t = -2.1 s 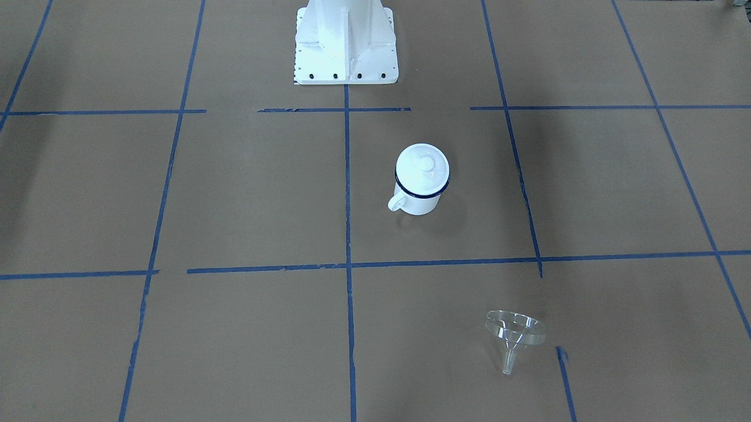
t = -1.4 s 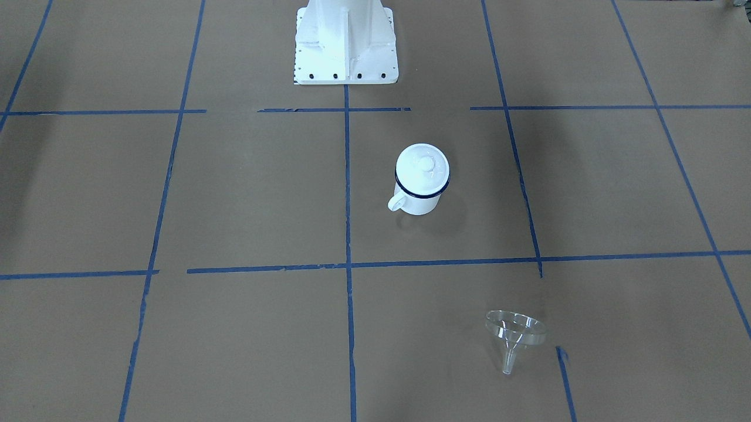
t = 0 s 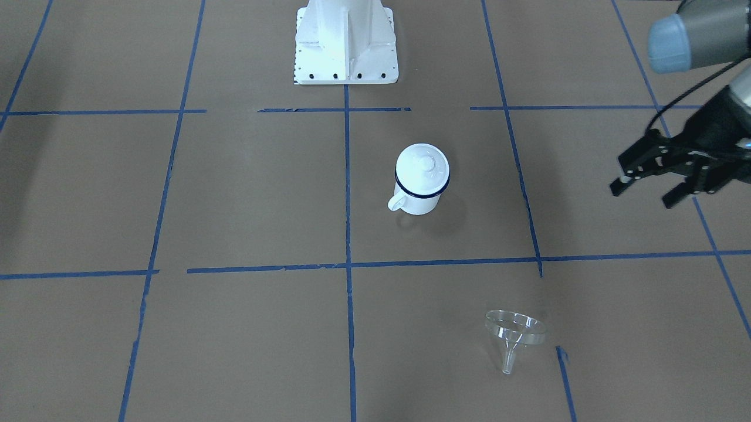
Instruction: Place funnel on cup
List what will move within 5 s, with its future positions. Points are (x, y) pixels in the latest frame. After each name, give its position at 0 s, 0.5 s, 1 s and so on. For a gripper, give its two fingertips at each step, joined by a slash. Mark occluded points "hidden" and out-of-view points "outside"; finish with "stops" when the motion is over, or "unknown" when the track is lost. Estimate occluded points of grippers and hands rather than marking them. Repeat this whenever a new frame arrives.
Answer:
white round lid: (422, 168) (422, 168) (422, 168) (422, 168) (422, 168) (422, 168) (422, 168) (422, 168) (441, 158) (464, 148) (486, 137)
robot's left gripper: (674, 205)/(624, 193) (520, 186)/(473, 184) (467, 172)/(422, 173) (455, 165)/(412, 167) (451, 164)/(409, 167) (448, 164)/(406, 168) (444, 164)/(405, 167) (434, 162)/(416, 164) (435, 151)/(418, 153) (476, 121)/(458, 120) (498, 127)/(482, 127)

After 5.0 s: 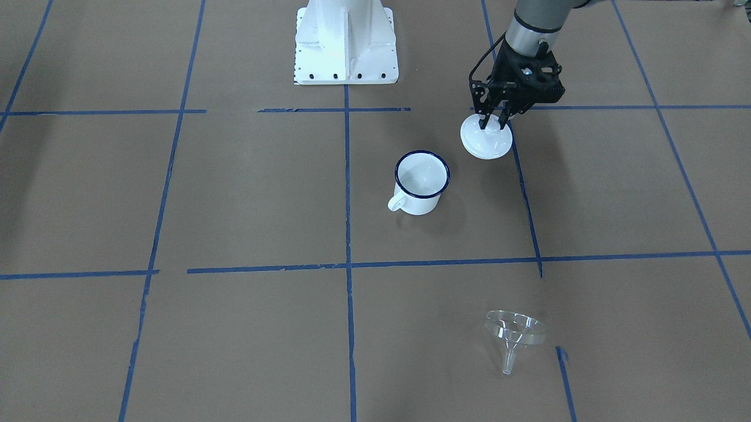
white round lid: (486, 137) (483, 147) (480, 158) (478, 166) stops
robot's left gripper: (498, 127)/(482, 127) (493, 155)/(478, 156) (491, 158)/(476, 159) (489, 159)/(474, 160) (504, 156)/(465, 156) (530, 180)/(497, 184) (526, 257)/(522, 271) (530, 312)/(534, 333) (531, 329)/(534, 349) (527, 339)/(528, 344) (521, 338)/(521, 339)

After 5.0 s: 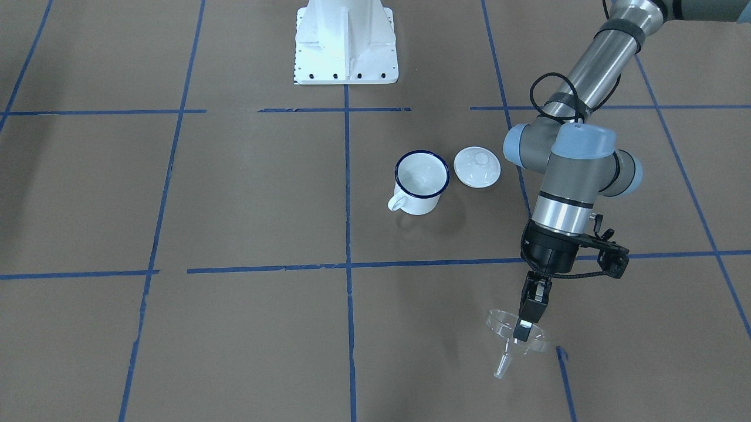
clear funnel: (515, 336) (507, 260) (499, 183) (476, 160) (447, 160) (429, 162) (427, 167) (425, 171) stops
robot's left gripper: (521, 338)/(521, 339) (504, 287)/(503, 288) (486, 183)/(484, 183) (434, 141)/(432, 141) (413, 153)/(411, 153) (402, 163)/(401, 163) (403, 168)/(401, 168) (401, 175)/(400, 175) (406, 175)/(399, 176) (442, 154)/(399, 156) (596, 172)/(537, 162)

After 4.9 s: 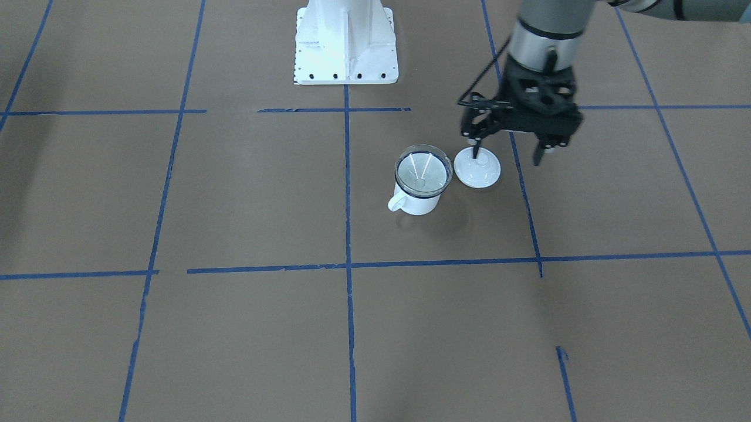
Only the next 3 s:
robot's left gripper: (532, 162)/(477, 156) outside/(716, 170) outside outside outside stops

